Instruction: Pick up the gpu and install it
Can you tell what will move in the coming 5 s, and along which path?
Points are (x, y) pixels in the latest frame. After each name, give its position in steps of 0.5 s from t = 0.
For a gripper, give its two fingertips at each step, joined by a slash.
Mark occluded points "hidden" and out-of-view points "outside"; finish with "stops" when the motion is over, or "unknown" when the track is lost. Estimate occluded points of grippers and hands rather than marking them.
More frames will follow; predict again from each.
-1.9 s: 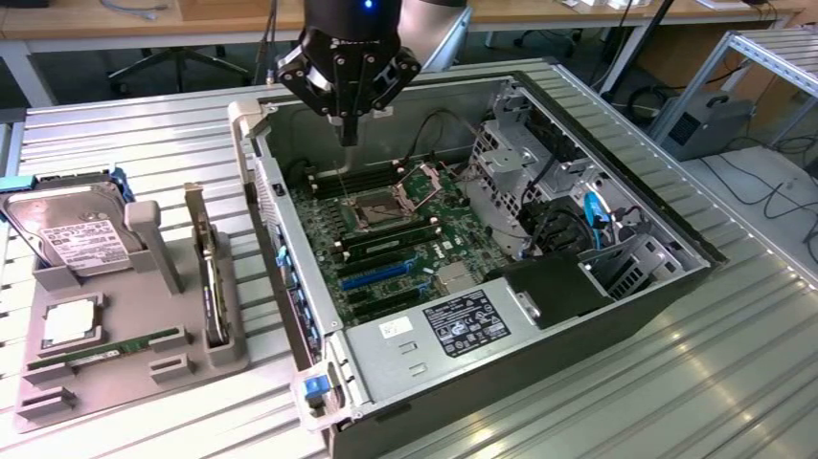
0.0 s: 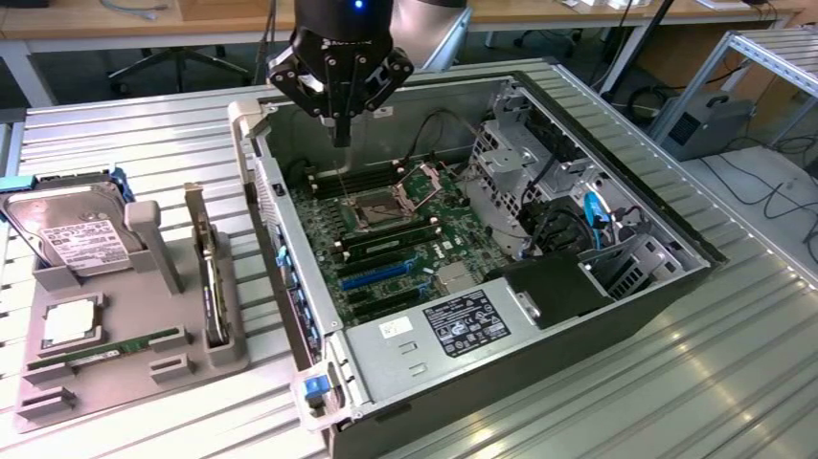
gripper: (341, 140)/(340, 140) (338, 140)/(338, 140) (336, 141)/(336, 141) (335, 141)/(334, 141) (333, 141)/(333, 141) (331, 141)/(331, 141) (329, 142)/(329, 142) (327, 142)/(327, 142) (325, 142)/(324, 143) stops

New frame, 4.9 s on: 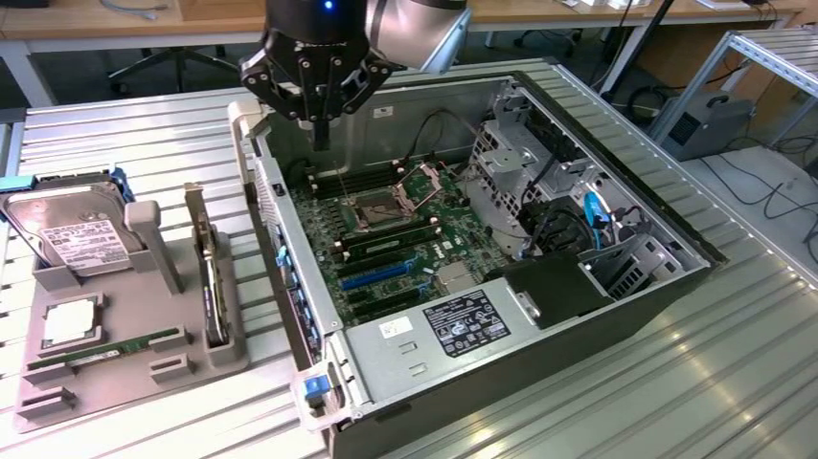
gripper: (320, 143)/(320, 143) (318, 144)/(318, 144) (317, 144)/(316, 144) (315, 144)/(314, 144) (313, 144)/(313, 145) (311, 145)/(311, 145) (309, 145)/(309, 145) (307, 146)/(306, 146) (305, 146)/(304, 146) stops

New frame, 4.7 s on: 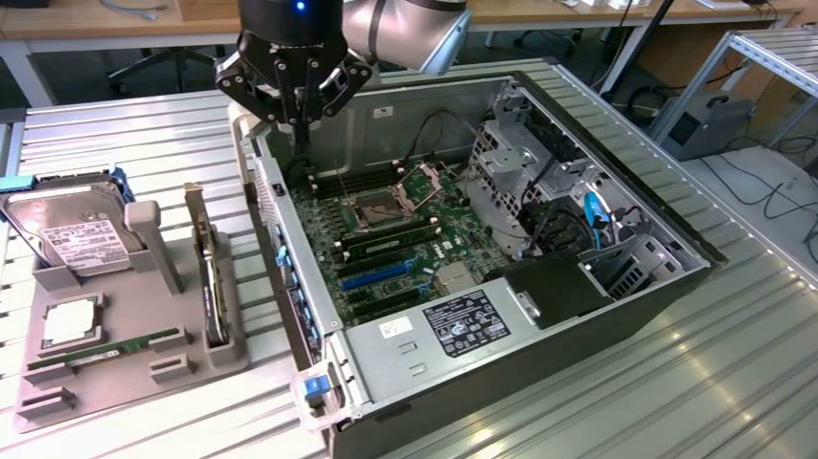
gripper: (302, 146)/(301, 147) (300, 147)/(299, 147) (297, 147)/(296, 147) (295, 148)/(295, 148) (293, 148)/(293, 148) (292, 148)/(292, 148) (291, 148)/(290, 148) (289, 149)/(288, 149) (286, 149)/(286, 149) stops

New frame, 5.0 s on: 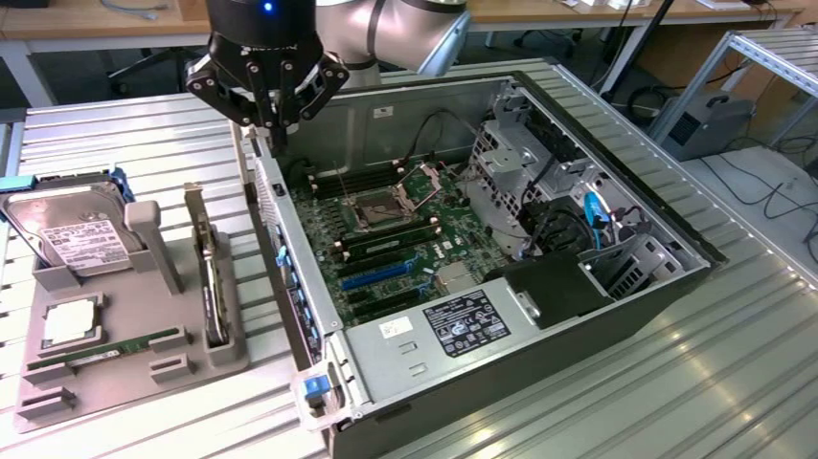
gripper: (281, 150)/(280, 150) (278, 150)/(278, 151) (275, 151)/(274, 151) (272, 152)/(271, 152) (267, 152)/(267, 153) (264, 153)/(264, 153) (262, 154)/(262, 154) (260, 154)/(259, 154) (257, 155)/(257, 155) stops

